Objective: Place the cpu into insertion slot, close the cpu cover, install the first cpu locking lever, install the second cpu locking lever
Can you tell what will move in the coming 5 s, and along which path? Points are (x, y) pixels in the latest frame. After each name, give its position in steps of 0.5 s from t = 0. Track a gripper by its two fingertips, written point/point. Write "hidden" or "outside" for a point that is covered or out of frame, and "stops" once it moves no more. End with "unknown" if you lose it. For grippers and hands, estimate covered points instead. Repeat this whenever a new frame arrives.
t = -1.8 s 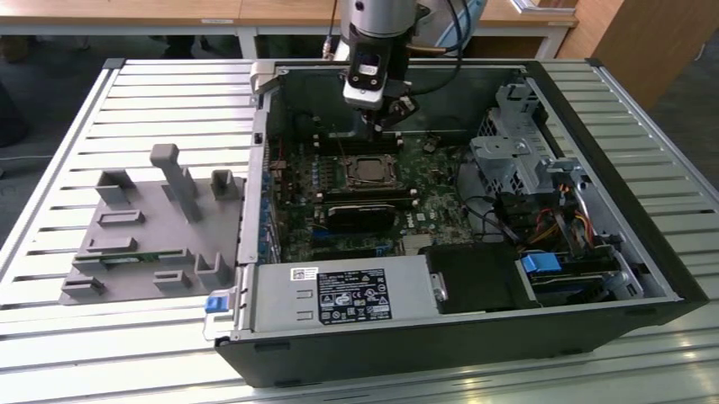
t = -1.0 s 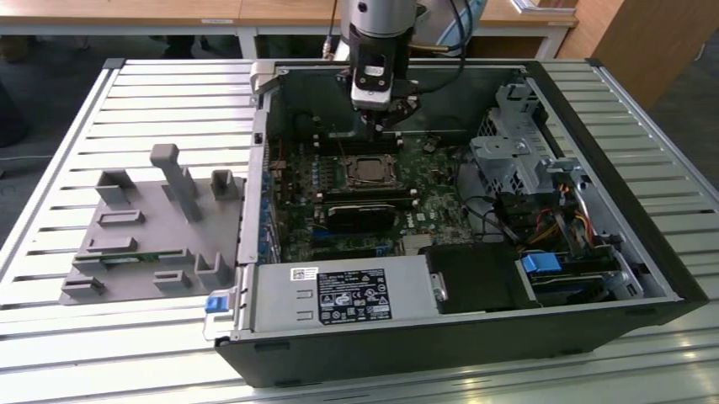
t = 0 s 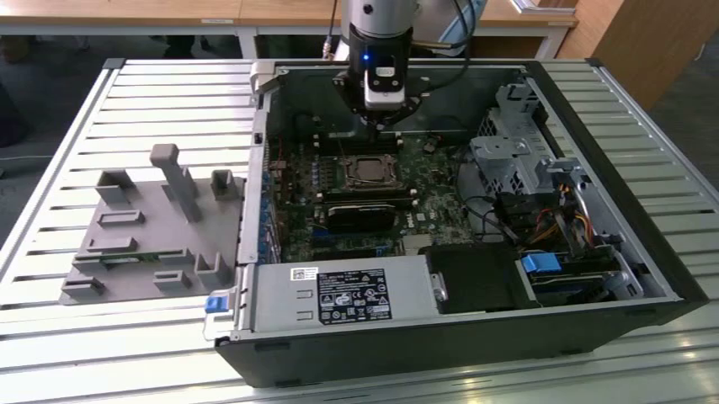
gripper: (373, 142)/(372, 142) (373, 142)/(371, 141) (373, 142)/(371, 141) (372, 142)/(371, 141) (372, 141)/(370, 141) (372, 141)/(370, 141) (371, 141)/(369, 141) (370, 141)/(369, 141) (362, 142)/(360, 142) (356, 142)/(354, 142) (352, 143)/(350, 143)

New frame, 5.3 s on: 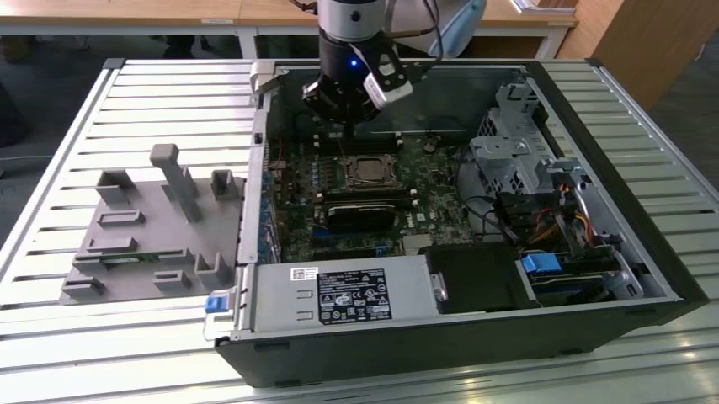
gripper: (348, 143)/(347, 143) (342, 143)/(341, 143) (337, 144)/(335, 144) (331, 144)/(329, 144) (329, 144)/(327, 144) (328, 141)/(327, 142) stops

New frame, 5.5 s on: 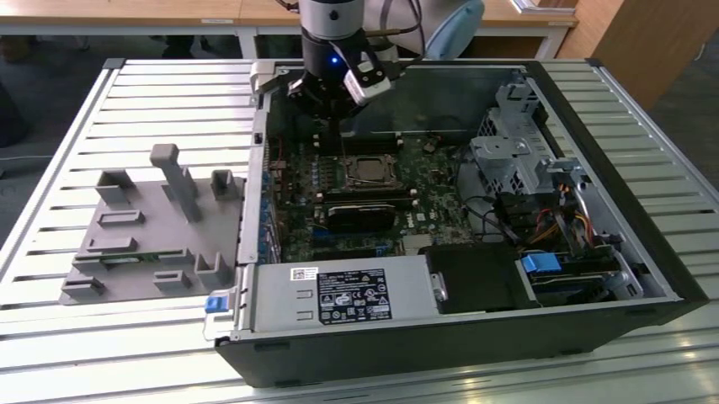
metal cpu locking lever: (343, 146) (344, 146) (346, 145) (348, 145) (351, 145) (354, 146) (358, 147) (361, 148) stops
gripper: (334, 138)/(333, 138) (338, 138)/(337, 138) (341, 138)/(340, 138) (344, 138)/(342, 138) (346, 138)/(345, 138) (349, 138)/(347, 138) (354, 138)/(352, 138) (354, 135)/(353, 136) (355, 136)/(353, 136) stops

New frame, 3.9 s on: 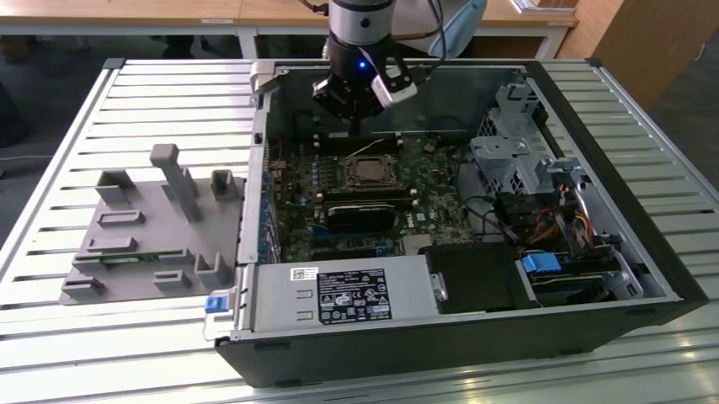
gripper: (354, 136)/(353, 136) (355, 138)/(353, 138) (354, 141)/(353, 141) (357, 142)/(356, 142) (360, 143)/(359, 143) (362, 144)/(361, 144) (363, 144)/(361, 144) (364, 145)/(362, 145) (366, 145)/(364, 145) stops

